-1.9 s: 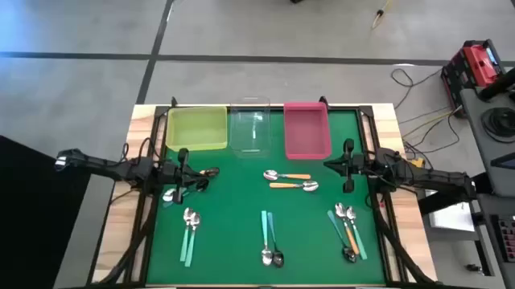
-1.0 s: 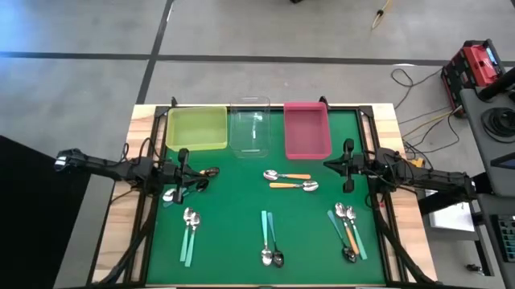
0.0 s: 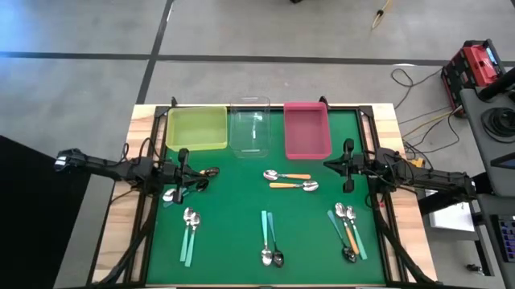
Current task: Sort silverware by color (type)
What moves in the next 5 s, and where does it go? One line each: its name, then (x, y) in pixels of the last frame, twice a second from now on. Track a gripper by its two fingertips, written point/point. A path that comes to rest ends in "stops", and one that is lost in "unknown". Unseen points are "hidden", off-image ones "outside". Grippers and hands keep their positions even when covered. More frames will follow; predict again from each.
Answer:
robot's left gripper: (207, 178)/(207, 178) (207, 178)/(207, 178) (205, 175)/(205, 175) (192, 161)/(192, 161) (199, 145)/(199, 145) (217, 142)/(217, 142) (214, 135)/(214, 135) stops
robot's right gripper: (321, 166)/(321, 166) (321, 166)/(321, 166) (321, 166)/(321, 166) (322, 159)/(322, 159) (321, 151)/(321, 151) (306, 153)/(306, 153) (298, 165)/(298, 165) (283, 172)/(283, 172) (282, 177)/(282, 177) stops

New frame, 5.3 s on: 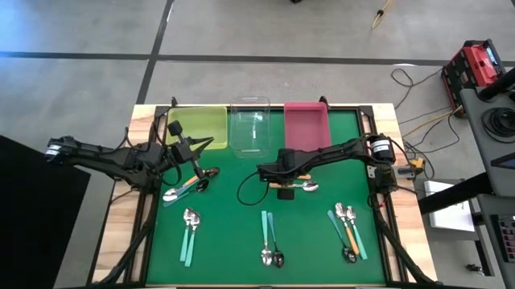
orange-handled spoon: (286, 176) (286, 176) (286, 176) (286, 176) (286, 176) (284, 174) (275, 173) (267, 165) (281, 128) (304, 126) (305, 123)
robot's right gripper: (283, 177)/(283, 174) (283, 178)/(283, 171) (285, 178)/(285, 172) (285, 178)/(285, 172) (285, 178)/(285, 175) (283, 175)/(283, 175) (274, 181)/(274, 180) (258, 164)/(258, 163) (280, 124)/(281, 124) (301, 123)/(302, 123) (304, 122)/(305, 122)

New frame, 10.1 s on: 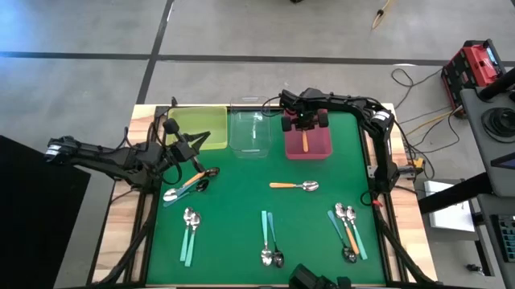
robot's left gripper: (210, 132)/(210, 132) (210, 132)/(210, 132) (210, 132)/(210, 132) (210, 132)/(210, 132) (210, 132)/(210, 132) (209, 132)/(209, 132) (208, 130)/(208, 130) (208, 130)/(208, 130) (208, 130)/(208, 130) (222, 160)/(222, 160) (223, 192)/(223, 192)
robot's right gripper: (303, 130)/(304, 130) (303, 129)/(304, 129) (304, 130)/(305, 130) (305, 132)/(306, 132) (304, 131)/(305, 131) (304, 131)/(305, 131) (303, 131)/(305, 130) (300, 130)/(307, 129) (294, 126)/(301, 124) (278, 157)/(280, 151) (282, 177)/(283, 172)

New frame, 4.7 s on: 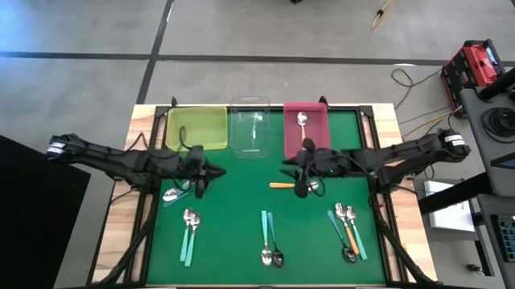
robot's left gripper: (226, 173)/(226, 173) (212, 202)/(212, 202) (198, 214)/(198, 214) (194, 208)/(194, 208) (188, 203)/(188, 203) (190, 196)/(190, 196) (187, 190)/(188, 196) (188, 190)/(188, 196) (188, 191)/(189, 196) (189, 192)/(190, 196) (193, 194)/(194, 198)

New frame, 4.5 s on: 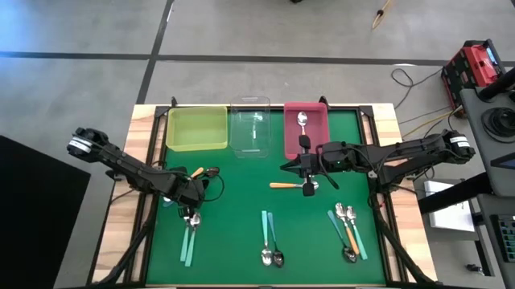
dark spoon with blue handle: (188, 193) (189, 194) (190, 195) (191, 196) (192, 197) (196, 194) (207, 186) (213, 168) (205, 147) (198, 126) (194, 114)
robot's left gripper: (189, 192)/(190, 196) (193, 194)/(194, 198) (194, 194)/(195, 198) (194, 194)/(195, 198) (194, 196)/(194, 197) (198, 196)/(198, 196) (214, 186)/(214, 186) (218, 157)/(218, 157) (202, 125)/(202, 125) (193, 116)/(193, 116) (196, 118)/(196, 118)

